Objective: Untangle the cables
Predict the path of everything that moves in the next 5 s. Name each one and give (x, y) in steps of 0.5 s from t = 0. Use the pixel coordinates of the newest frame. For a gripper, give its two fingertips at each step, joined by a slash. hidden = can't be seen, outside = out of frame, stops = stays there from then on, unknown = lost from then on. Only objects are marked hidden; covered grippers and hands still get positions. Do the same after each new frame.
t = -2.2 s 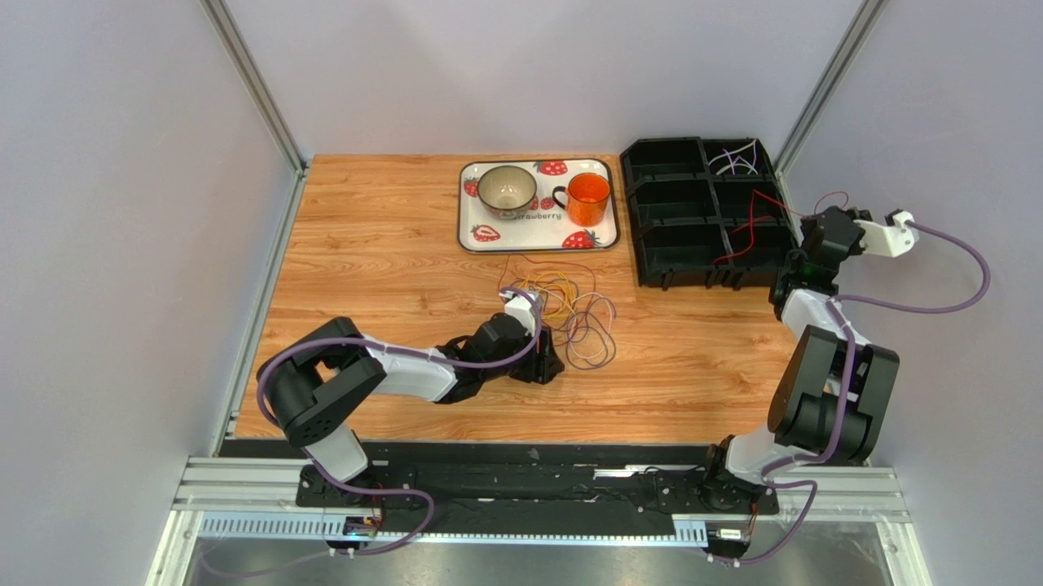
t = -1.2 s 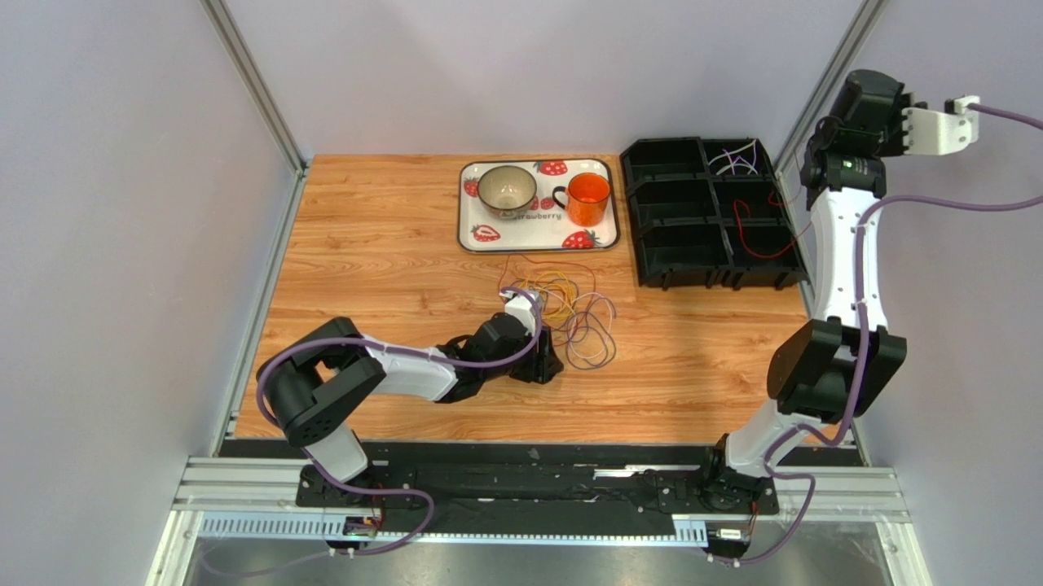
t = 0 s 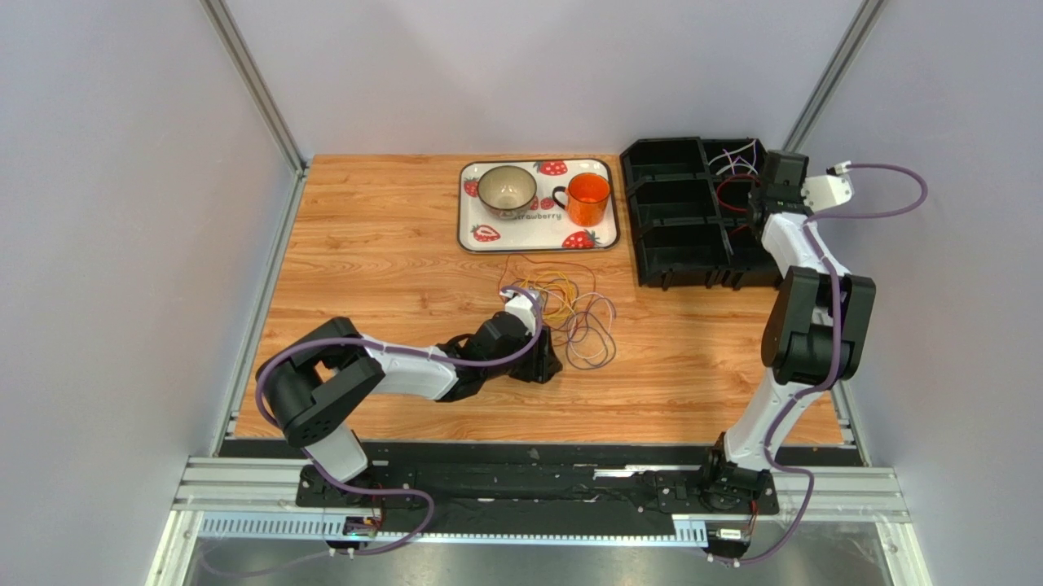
robot's right gripper: (772, 203)/(772, 203) (755, 207)/(755, 207) (760, 168)/(765, 176) (758, 175)/(780, 206) (767, 201)/(784, 229) (760, 207)/(770, 230) (757, 213)/(762, 227) (758, 217)/(762, 228) (759, 216)/(762, 222) (760, 217)/(760, 217) (780, 176)/(780, 176)

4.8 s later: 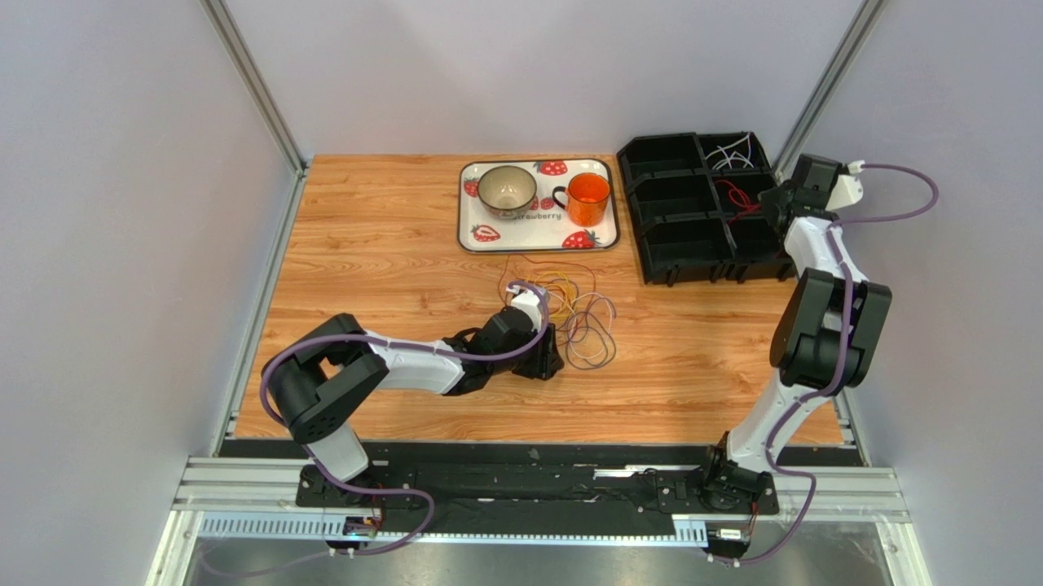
red cable: (745, 199) (750, 180) (749, 178) (745, 180) (743, 190) stops
robot's left gripper: (545, 359)/(563, 364) (545, 359)/(562, 364) (545, 359)/(562, 364) (547, 358)/(564, 362) (547, 358)/(565, 362) (547, 358)/(565, 362) (548, 358)/(565, 362) (538, 365)/(554, 369) (526, 351)/(543, 355) (516, 335)/(534, 340) (520, 331)/(539, 335)
robot's right gripper: (768, 201)/(768, 201) (784, 151)/(784, 151) (774, 138)/(774, 138) (765, 149)/(765, 149) (753, 198)/(753, 198) (748, 200)/(752, 208) (781, 178)/(790, 201) (728, 251)/(742, 269) (603, 329)/(621, 335) (570, 350)/(588, 351) (575, 352)/(594, 353)

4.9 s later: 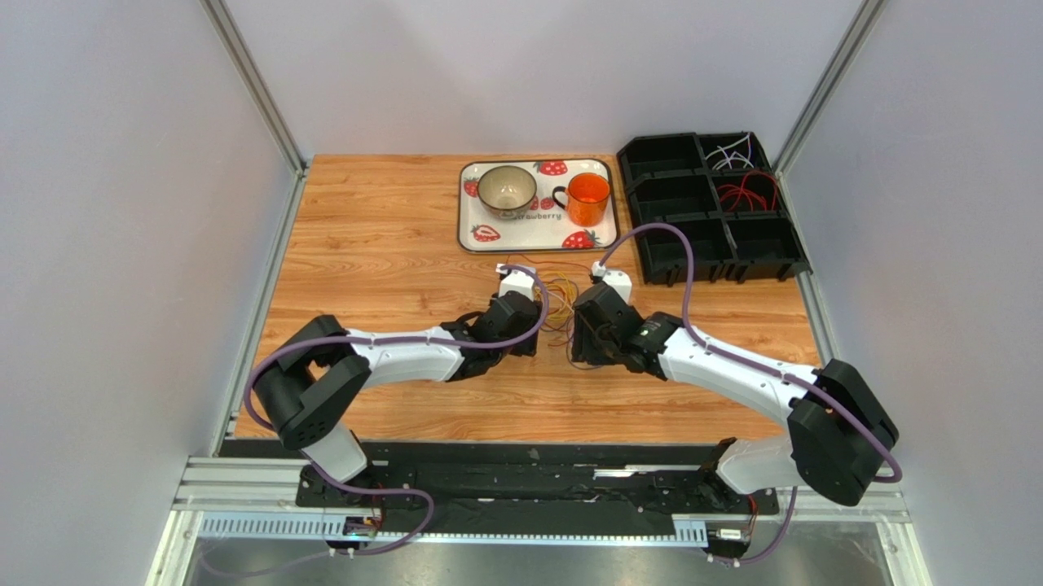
yellow cable: (551, 298) (544, 301) (542, 288) (518, 271) (501, 299) (512, 366) stops
robot's left gripper: (517, 330)/(536, 334) (530, 336)/(544, 339) (531, 338)/(531, 338) (520, 180)/(520, 180) (498, 246)/(498, 246) (490, 342)/(490, 342) (504, 349)/(504, 349) (505, 359)/(505, 359) stops
robot's right gripper: (574, 351)/(592, 352) (595, 363)/(614, 364) (610, 368)/(629, 369) (617, 372)/(635, 373) (616, 373)/(632, 374) (577, 374)/(601, 370) (540, 386)/(562, 378) (526, 392)/(550, 381) (514, 390)/(538, 377) stops

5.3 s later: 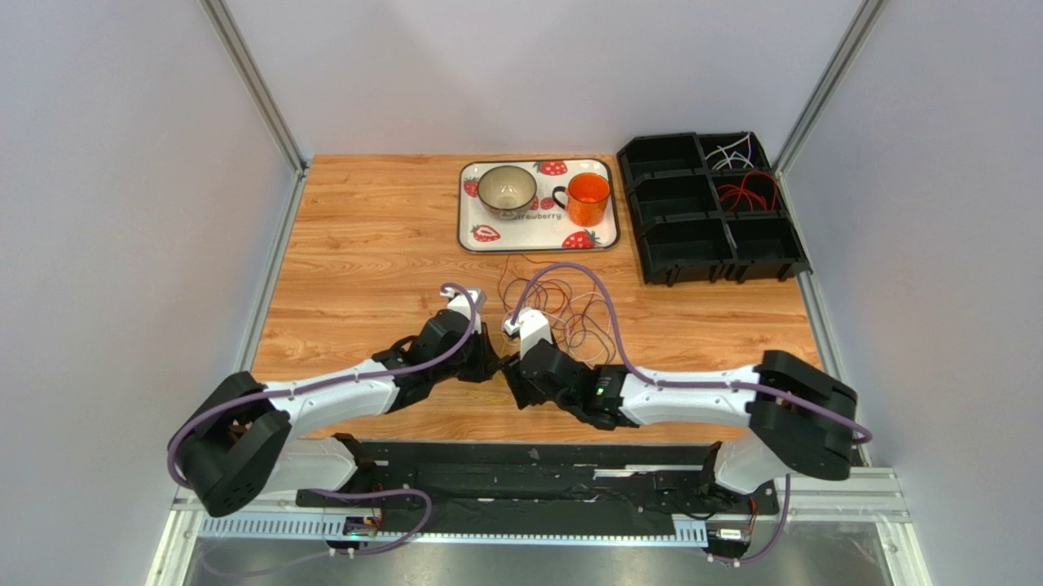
yellow cable: (512, 368) (511, 368) (510, 368) (510, 368) (510, 368) (511, 371) (527, 353) (566, 291) (603, 252) (617, 271) (632, 285)
white cable: (562, 322) (562, 322) (562, 322) (562, 322) (562, 322) (562, 322) (564, 322) (571, 323) (582, 322) (588, 320) (592, 322)
robot's left gripper: (502, 364)/(502, 364) (483, 344)/(502, 347) (459, 383)/(477, 383) (465, 372)/(482, 373) (466, 372)/(482, 372) (466, 374)/(482, 374) (467, 374)/(482, 375) (467, 374)/(482, 375) (467, 374)/(482, 374) (520, 344)/(534, 347) (584, 295)/(594, 302)
robot's right gripper: (510, 384)/(533, 368) (513, 378)/(546, 367) (497, 353)/(536, 352) (506, 370)/(543, 367) (513, 376)/(539, 373) (529, 374)/(529, 374) (548, 364)/(548, 364) (586, 304)/(586, 304) (640, 250)/(640, 250) (646, 269)/(646, 269) (653, 284)/(653, 284)

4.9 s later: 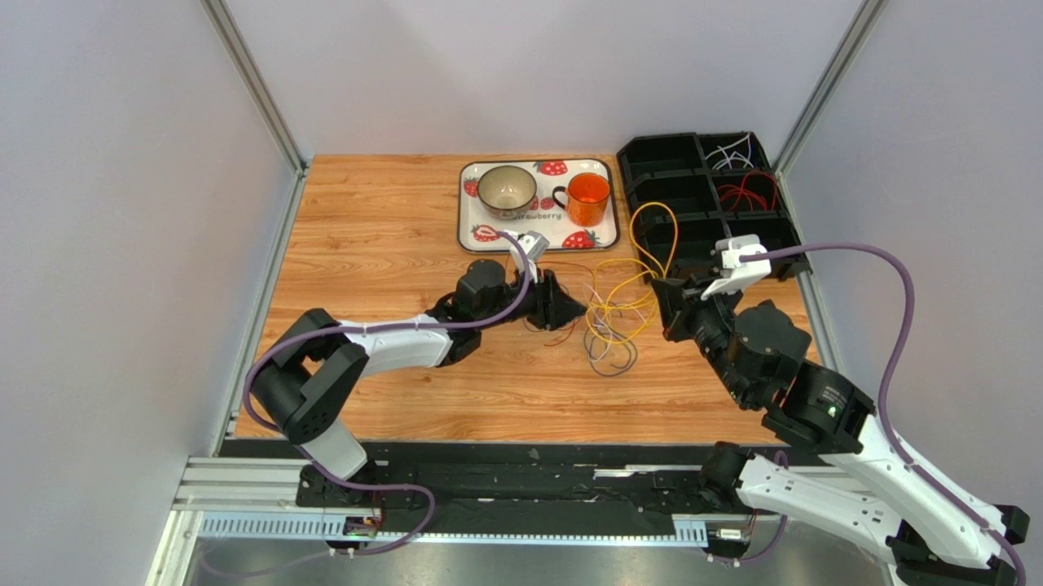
yellow cable: (632, 283) (631, 290) (631, 287) (677, 234) (691, 213) (676, 210) (684, 209) (677, 213) (677, 217) (683, 236) (685, 247)
white cable: (592, 322) (592, 322) (592, 322) (580, 324) (554, 323) stops
robot's left gripper: (577, 304)/(587, 310) (586, 297)/(596, 303) (597, 297)/(597, 297) (527, 317)/(527, 317) stops
robot's right gripper: (652, 282)/(652, 282) (653, 290)/(653, 290) (653, 291)/(653, 291) (709, 233)/(709, 233) (704, 213)/(704, 213) (704, 219)/(704, 219) (715, 221)/(715, 221) (705, 226)/(705, 226) (707, 228)/(707, 228) (699, 220)/(718, 230) (691, 219)/(714, 233)

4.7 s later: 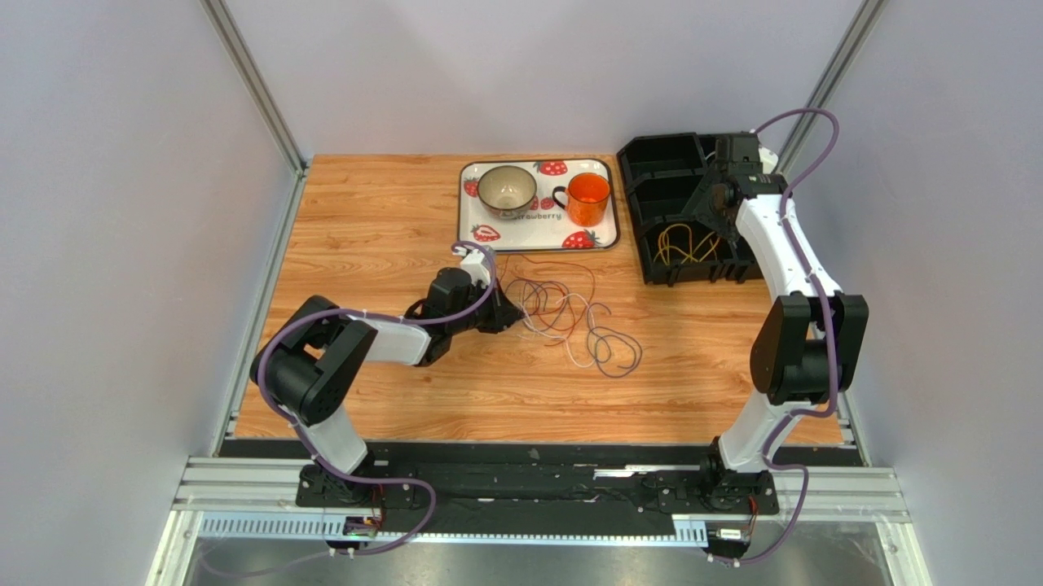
white cable: (557, 326) (557, 326) (545, 310) (510, 277) (506, 313) (532, 379) (539, 388) (548, 391) stops
robot's left gripper: (523, 315)/(523, 315) (524, 314)/(524, 314) (512, 290)/(512, 290) (472, 198)/(472, 198) (481, 299)/(481, 299) (523, 350)/(523, 350) (528, 362)/(528, 362) stops
robot's right gripper: (695, 218)/(719, 232) (677, 233)/(701, 245) (608, 309)/(633, 314) (614, 330)/(639, 334) (613, 334)/(637, 338) (603, 351)/(626, 353) (568, 388)/(590, 384) (557, 398)/(583, 390) (562, 404)/(584, 401) (568, 406)/(572, 406) (566, 408)/(573, 407)

